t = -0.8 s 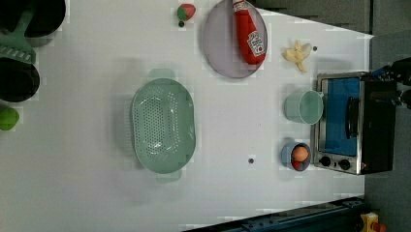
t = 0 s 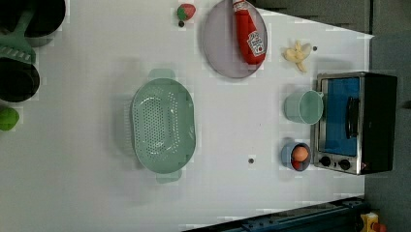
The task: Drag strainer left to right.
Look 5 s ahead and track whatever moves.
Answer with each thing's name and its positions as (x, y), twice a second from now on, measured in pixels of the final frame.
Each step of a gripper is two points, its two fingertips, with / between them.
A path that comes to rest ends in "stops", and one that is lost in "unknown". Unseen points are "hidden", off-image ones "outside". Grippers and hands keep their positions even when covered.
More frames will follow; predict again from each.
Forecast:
green strainer: (163, 126) (163, 126) (163, 126) (165, 125) (166, 125) (167, 124) (177, 125) (201, 125) (224, 122) (247, 124) (262, 123)
black robot gripper: outside (257, 131)/(279, 165) (188, 128)/(203, 166) (181, 120)/(191, 155) (175, 112)/(180, 145) (171, 108)/(173, 138) (181, 111)/(184, 140) (203, 112)/(205, 140) (226, 108)/(228, 135) (248, 109)/(251, 135) (260, 109)/(264, 134)

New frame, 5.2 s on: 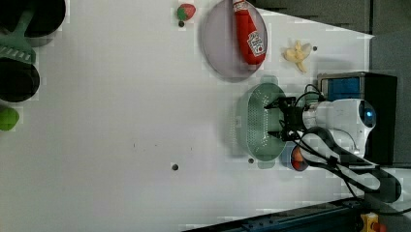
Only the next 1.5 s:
black robot gripper: (264, 108)/(267, 133) (272, 109)/(278, 134) (306, 110)/(314, 137) (335, 110)/(345, 139)

